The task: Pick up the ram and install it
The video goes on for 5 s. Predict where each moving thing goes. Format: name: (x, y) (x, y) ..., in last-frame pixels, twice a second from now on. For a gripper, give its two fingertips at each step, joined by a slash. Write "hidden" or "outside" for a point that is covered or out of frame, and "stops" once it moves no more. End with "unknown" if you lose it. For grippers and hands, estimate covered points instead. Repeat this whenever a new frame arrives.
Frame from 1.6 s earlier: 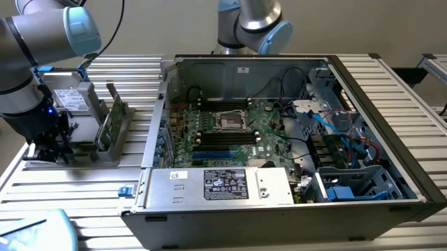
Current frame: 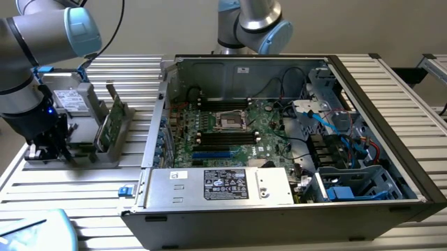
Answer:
green RAM stick: (61, 156) (59, 155) (57, 153) (55, 151) (54, 149) (53, 143) (53, 136) (52, 130) (55, 125) (59, 120) (63, 116)
gripper: (64, 157)/(63, 159) (64, 157)/(63, 159) (64, 157)/(63, 158) (62, 154)/(61, 156) (58, 150)/(58, 151) (55, 144)/(54, 146) (56, 138)/(55, 139) (58, 131)/(57, 133) (60, 125)/(59, 127) (63, 119)/(62, 121) (68, 114)/(68, 115)

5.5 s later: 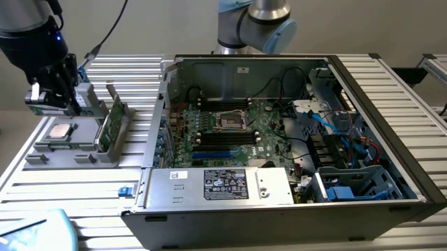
green RAM stick: (67, 111) (75, 105) (82, 100) (90, 95) (99, 91) (109, 90) (123, 89) (137, 88) (148, 88) (159, 88) (169, 88)
gripper: (75, 111)/(74, 113) (83, 107)/(82, 108) (92, 100)/(91, 102) (100, 94)/(99, 96) (109, 91)/(108, 92) (121, 90)/(121, 91) (134, 89)/(134, 91) (146, 89)/(146, 90) (157, 88)/(157, 90) (168, 88)/(168, 90) (177, 88)/(177, 90)

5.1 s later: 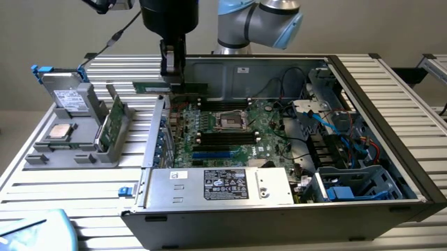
green RAM stick: (170, 88) (183, 88) (194, 88) (206, 90) (219, 93) (227, 96) (231, 100) (233, 104) (237, 107) (239, 110) (238, 112)
gripper: (179, 88)/(179, 90) (190, 88)/(190, 90) (203, 88)/(203, 90) (215, 89)/(215, 91) (227, 93)/(227, 95) (236, 97)/(236, 98) (237, 100)/(237, 102) (238, 104)/(239, 105) (243, 107)/(243, 109) (245, 110)/(245, 112) (243, 111)/(243, 113)

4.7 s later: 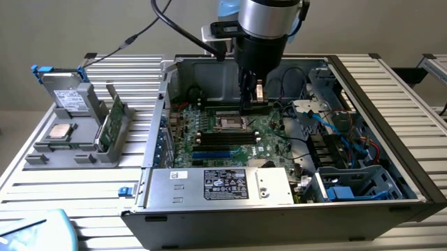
green RAM stick: (239, 111) (237, 112) (236, 114) (235, 116) (234, 117) (234, 118) (234, 119) stops
gripper: (244, 111)/(245, 112) (242, 112)/(243, 113) (242, 115)/(243, 116) (241, 116)/(242, 117) (239, 116)/(240, 117) (240, 117)/(240, 119) (240, 119)/(241, 120) (239, 119)/(239, 120) (238, 119)/(238, 120) stops

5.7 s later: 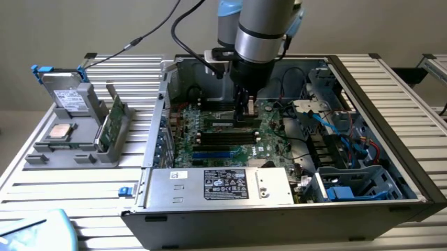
green RAM stick: (232, 123) (231, 125) (231, 127) (230, 129) (230, 131) stops
gripper: (237, 124)/(238, 125) (236, 125)/(237, 126) (236, 127)/(236, 128) (236, 130)/(236, 131) (235, 132)/(235, 133) (234, 132)/(235, 134) stops

